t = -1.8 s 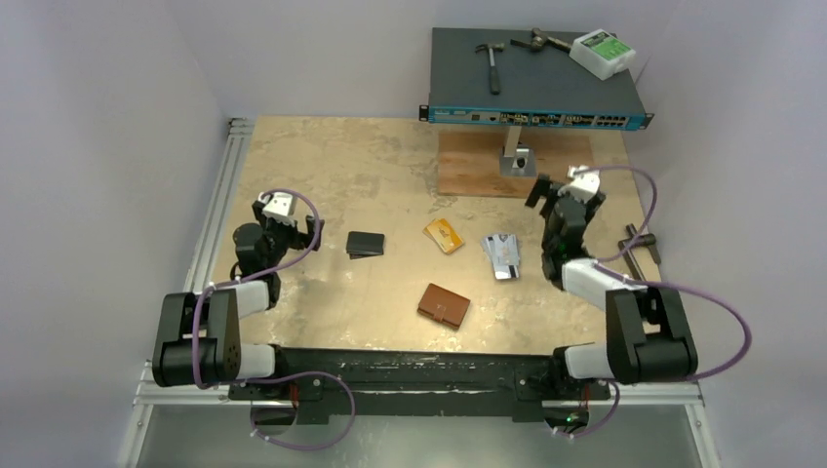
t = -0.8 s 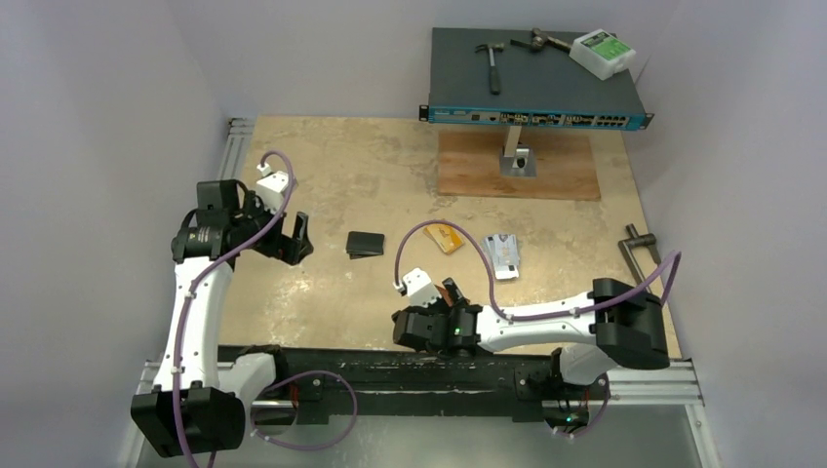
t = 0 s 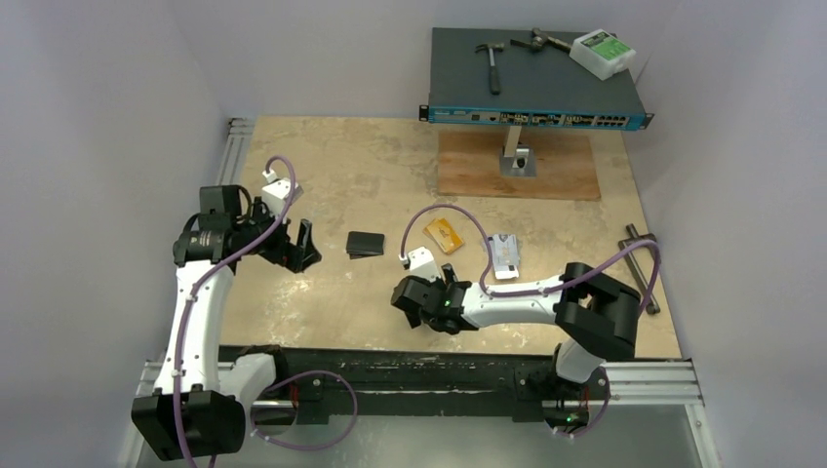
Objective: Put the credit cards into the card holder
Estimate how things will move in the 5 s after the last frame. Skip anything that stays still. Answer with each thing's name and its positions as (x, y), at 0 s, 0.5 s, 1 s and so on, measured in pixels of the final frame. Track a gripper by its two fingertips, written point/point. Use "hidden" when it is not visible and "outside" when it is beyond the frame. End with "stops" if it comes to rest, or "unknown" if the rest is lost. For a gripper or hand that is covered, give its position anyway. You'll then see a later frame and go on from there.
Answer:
brown leather card holder: hidden hidden (427, 306) (403, 306) (379, 306) (367, 291) (364, 262) (360, 245) (359, 240) stops
robot's left gripper: (291, 239)/(321, 256) (307, 252)/(334, 272) (312, 240)/(337, 268) (342, 253)/(350, 297) (358, 258)/(358, 304) (359, 285)/(358, 297) (354, 265)/(356, 268) (348, 239)/(351, 240) stops
robot's right gripper: (417, 308)/(448, 293) (417, 300)/(423, 297) (408, 288)/(410, 287) (382, 271)/(384, 270) (366, 292)/(367, 291) (361, 287)/(362, 285) (371, 239)/(401, 220) (379, 241)/(407, 232) (366, 237)/(393, 229) (358, 231)/(383, 224) (362, 232)/(374, 229)

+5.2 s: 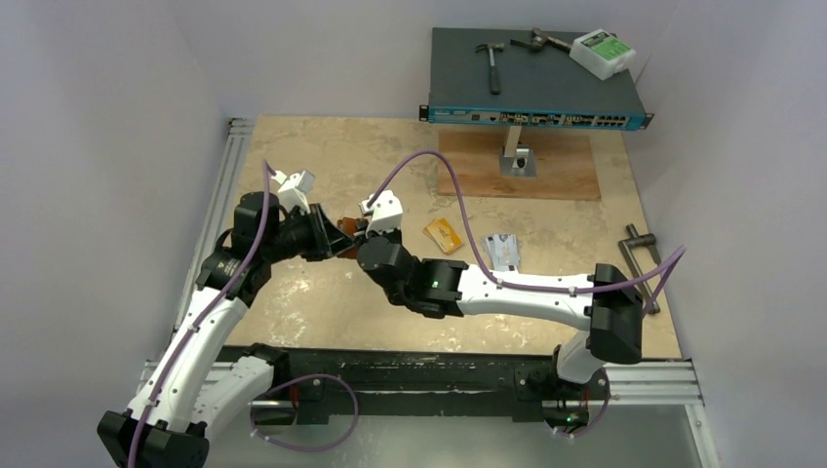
brown leather card holder: (358, 238) (360, 238) (364, 239) (368, 243) (371, 246) (370, 246) (370, 243) (374, 246) (381, 256) (386, 303) (388, 322)
robot's left gripper: (353, 241)/(355, 241) (353, 239)/(356, 239) (356, 242)/(358, 241) (363, 250)/(365, 251) (362, 247)/(364, 248) (363, 249)/(365, 250) (365, 245)/(366, 246) (367, 252)/(368, 253) (368, 257)/(369, 258) (357, 247)/(376, 266) (341, 252)/(361, 281)
robot's right gripper: (364, 232)/(372, 229) (367, 228)/(369, 227) (397, 203)/(399, 202) (398, 217)/(430, 201) (377, 263)/(407, 230) (379, 241)/(403, 220) (382, 233)/(395, 221) (400, 213)/(418, 201) (397, 218)/(411, 207) (398, 246)/(400, 244) (405, 310)/(422, 292)

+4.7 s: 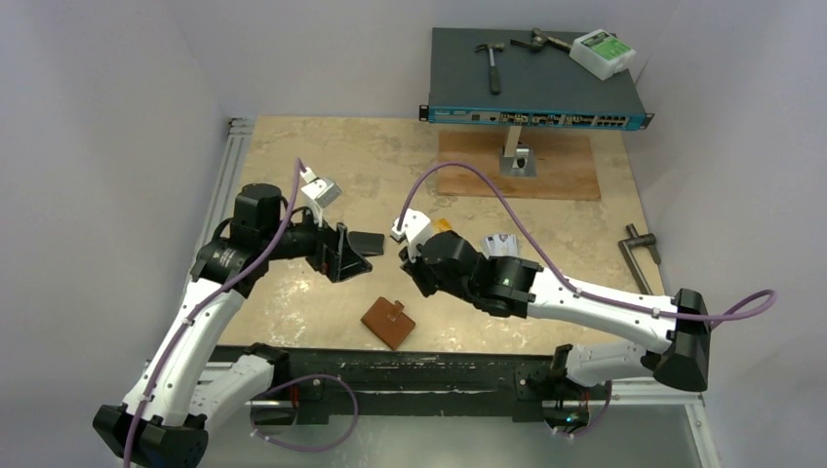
brown leather card holder: (388, 322) (388, 322) (386, 323) (385, 314) (403, 258) (412, 278) (407, 300) hidden hidden hidden (410, 312)
robot's left gripper: (350, 245)/(371, 266) (335, 258)/(352, 294) (329, 264)/(342, 304) (327, 263)/(340, 302) (328, 255)/(346, 289) (320, 254)/(342, 285) (314, 248)/(338, 275) (354, 257)/(363, 293) (385, 275)/(382, 312) (391, 278)/(383, 314) (394, 277)/(389, 308)
robot's right gripper: (407, 267)/(408, 266) (404, 322)/(420, 308) (391, 321)/(400, 315) (393, 319)/(395, 319) (407, 260)/(409, 259) (405, 287)/(406, 285) (401, 319)/(402, 318) (402, 326)/(403, 324) (400, 332)/(401, 330) (403, 332)/(404, 330) (410, 323)/(411, 321)

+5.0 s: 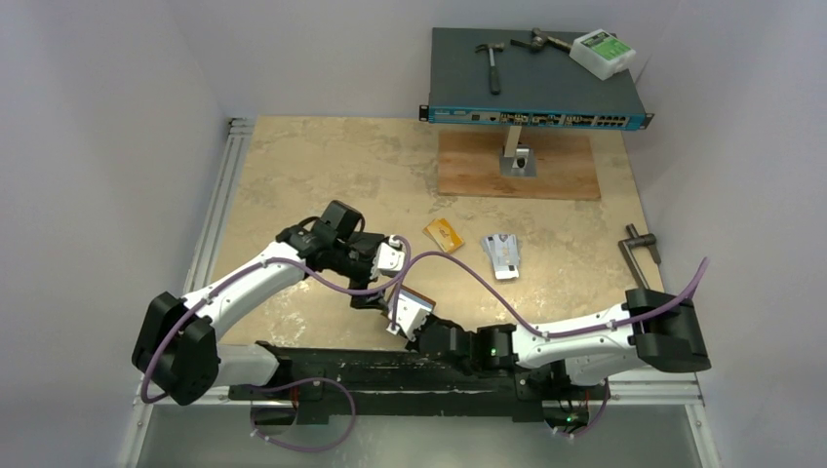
robot's left gripper: (394, 277)/(389, 308) (394, 265)/(394, 294) (395, 280)/(394, 309) (393, 239)/(405, 259) (364, 212)/(381, 234) (347, 205)/(367, 229) (345, 208)/(365, 233) (360, 276)/(359, 315) (391, 300)/(379, 336) (390, 296)/(381, 328) (399, 284)/(412, 311)
robot's right gripper: (410, 323)/(411, 321) (399, 344)/(400, 342) (406, 334)/(406, 332) (402, 326)/(403, 324) (396, 325)/(398, 321) (383, 355)/(392, 331) (381, 319)/(398, 295) (418, 313)/(441, 301) (439, 289)/(461, 290) (442, 291)/(462, 292) (448, 264)/(471, 268)

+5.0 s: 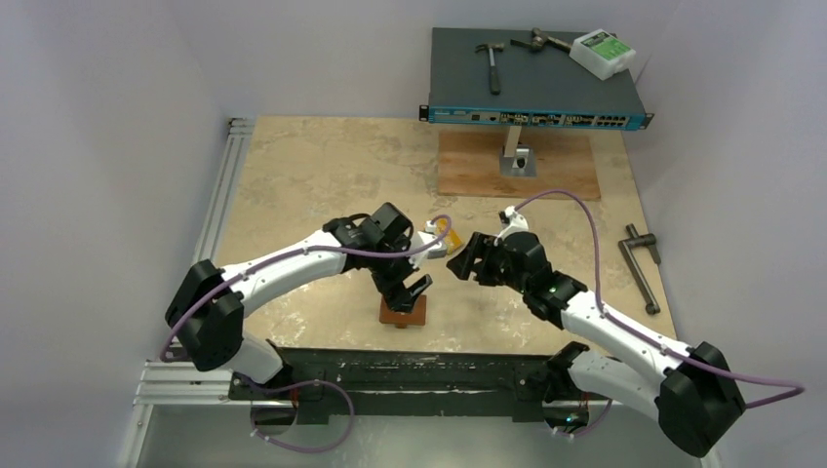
robot's left gripper: (397, 283)/(411, 310) (338, 218)/(360, 238) (340, 204)/(353, 228) (347, 208)/(355, 236) (355, 213)/(360, 242) (363, 208)/(365, 238) (360, 204)/(363, 234) (356, 210)/(357, 240) (367, 207)/(365, 237) (332, 188)/(346, 215) (307, 189)/(329, 209)
robot's right gripper: (448, 263)/(471, 266) (412, 233)/(436, 235) (388, 226)/(408, 228) (374, 226)/(390, 228) (372, 230)/(386, 232) (373, 232)/(386, 235) (374, 234)/(387, 237) (374, 234)/(387, 237) (377, 238)/(390, 241) (372, 238)/(389, 241) (368, 240)/(389, 239)

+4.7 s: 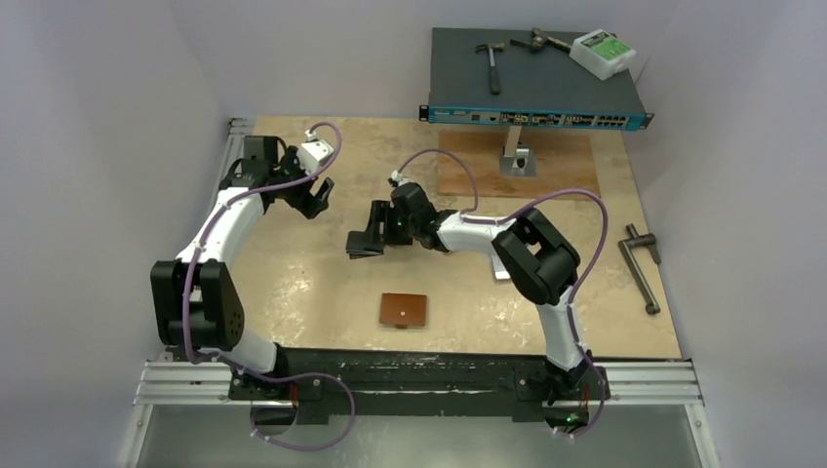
black credit card: (366, 243) (366, 243) (366, 241) (376, 240) (387, 240) (395, 243) (388, 243) (381, 242) (371, 250) (364, 246) (355, 248)
robot's left gripper: (307, 184)/(328, 205) (304, 194)/(327, 213) (299, 197)/(322, 215) (300, 200)/(323, 217) (300, 200)/(323, 217) (300, 200)/(323, 217) (300, 201)/(323, 217) (309, 206)/(330, 221) (334, 215)/(344, 233) (345, 238)/(346, 258) (354, 243)/(355, 255)
robot's right gripper: (364, 239)/(385, 240) (374, 239)/(390, 238) (377, 236)/(390, 236) (387, 236)/(397, 237) (403, 236)/(408, 238) (410, 241)/(412, 242) (400, 235)/(402, 235) (392, 230)/(393, 230) (379, 234)/(380, 234) (375, 231)/(375, 230) (364, 230)/(364, 230)

